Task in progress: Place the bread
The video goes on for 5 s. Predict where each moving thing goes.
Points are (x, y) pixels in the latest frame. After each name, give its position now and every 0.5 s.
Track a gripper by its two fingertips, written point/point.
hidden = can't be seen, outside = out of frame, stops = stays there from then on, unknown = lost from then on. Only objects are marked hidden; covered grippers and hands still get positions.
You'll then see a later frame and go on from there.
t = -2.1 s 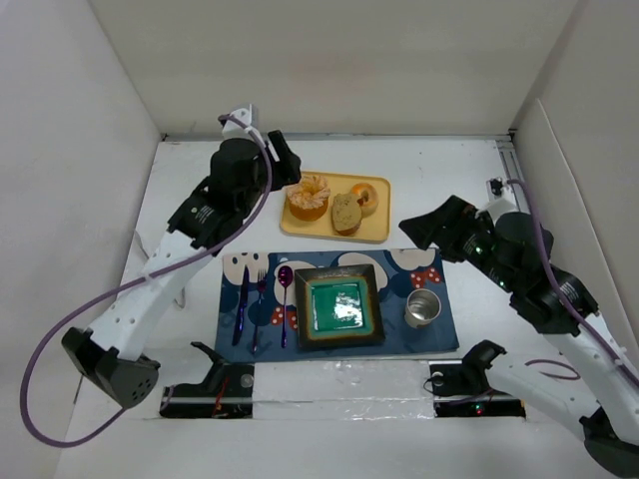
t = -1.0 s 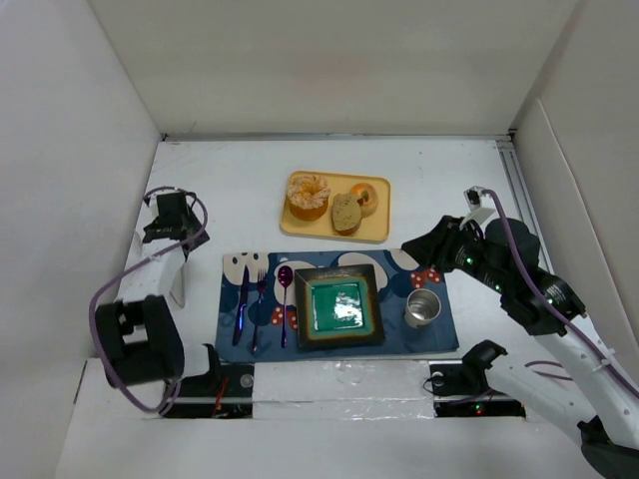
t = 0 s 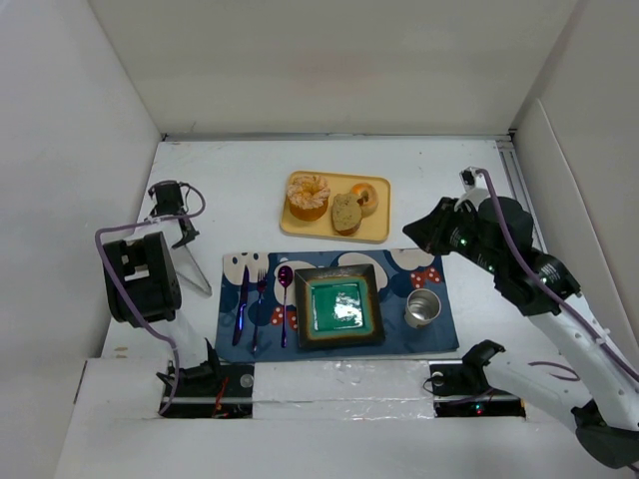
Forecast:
metal tongs: (182, 255) (246, 215) (321, 172) (352, 159) (352, 168) (365, 164) (381, 167) (391, 215) (383, 242) (378, 237) (382, 235)
robot's left gripper: (181, 241)/(184, 240) (223, 152)/(226, 151) (352, 134)/(354, 134) (362, 131)/(362, 131) (360, 145)/(360, 146) (361, 149)/(360, 150) (360, 150)/(367, 150) (304, 156)/(325, 157) (298, 176)/(319, 178) stops
robot's right gripper: (405, 226)/(405, 226) (380, 232)/(380, 232) (352, 225)/(366, 225) (342, 214)/(352, 214) (333, 197)/(339, 196) (345, 188)/(349, 188) (368, 186)/(373, 188) (381, 236)/(391, 238) (375, 259)/(386, 261) (370, 254)/(379, 256) (369, 250)/(374, 252)

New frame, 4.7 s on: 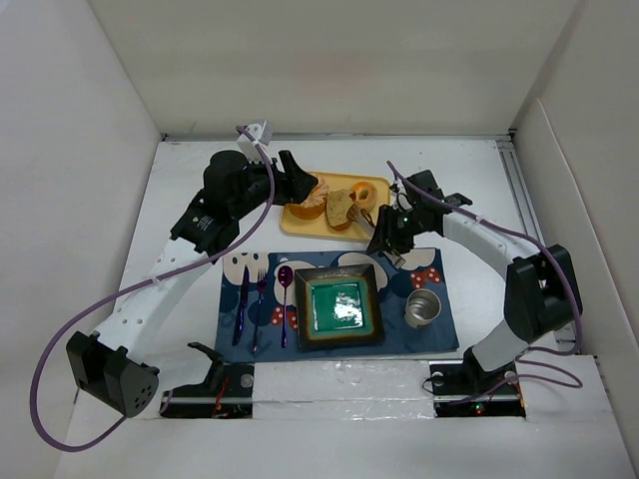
metal tongs: (376, 235) (385, 235) (381, 282) (373, 310) (383, 253) (389, 217) (387, 215) (391, 253) (395, 303) (386, 286) (361, 222)
bread slice: (340, 209) (345, 202) (332, 253) (319, 298) stops
small bagel: (362, 197) (362, 197) (362, 197) (362, 197) (362, 197) (362, 197) (361, 197) (359, 231) (357, 282) stops
robot's left gripper: (295, 177)/(317, 179) (296, 178)/(317, 180) (299, 183)/(320, 185) (300, 182)/(321, 185) (296, 180)/(317, 183) (294, 187)/(315, 190) (297, 187)/(318, 190) (298, 191)/(318, 195) (299, 195)/(320, 199) (297, 195)/(318, 198) (274, 176)/(298, 178)
robot's right gripper: (368, 252)/(378, 254) (374, 251)/(379, 252) (380, 316)/(385, 315) (368, 340)/(380, 339) (379, 261)/(389, 263) (379, 233)/(391, 237) (377, 231)/(382, 233) (386, 255)/(392, 257) (391, 323)/(398, 324) (381, 303)/(396, 303) (351, 237)/(368, 240)

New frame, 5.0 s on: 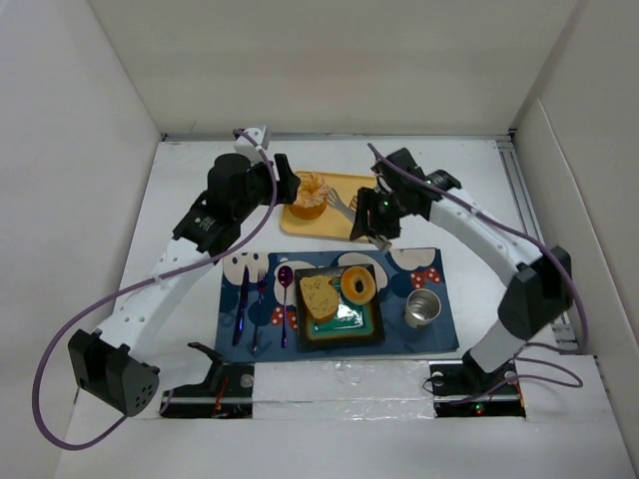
metal tongs: (359, 220) (347, 210) (359, 224) (389, 277) (398, 313) (392, 311) (395, 294) (417, 260) (439, 226) (455, 205) (455, 207)
large round orange bun: (308, 198) (306, 194) (314, 206) (333, 260) (342, 302) (341, 311) (344, 316) stops
robot's left gripper: (274, 176)/(298, 178) (269, 180)/(293, 181) (272, 181)/(295, 182) (281, 179)/(304, 180) (282, 175)/(305, 176) (281, 174)/(303, 175) (280, 176)/(303, 177) (278, 193)/(300, 195) (269, 232)/(291, 236) (269, 230)/(291, 233) (279, 204)/(304, 205)
robot's right gripper: (352, 238)/(368, 240) (334, 223)/(346, 225) (349, 226)/(353, 227) (391, 308)/(396, 308) (399, 341)/(404, 340) (390, 334)/(405, 331) (388, 315)/(401, 313) (421, 215)/(432, 220) (442, 196)/(452, 198) (443, 218)/(470, 224) (435, 174)/(467, 185)

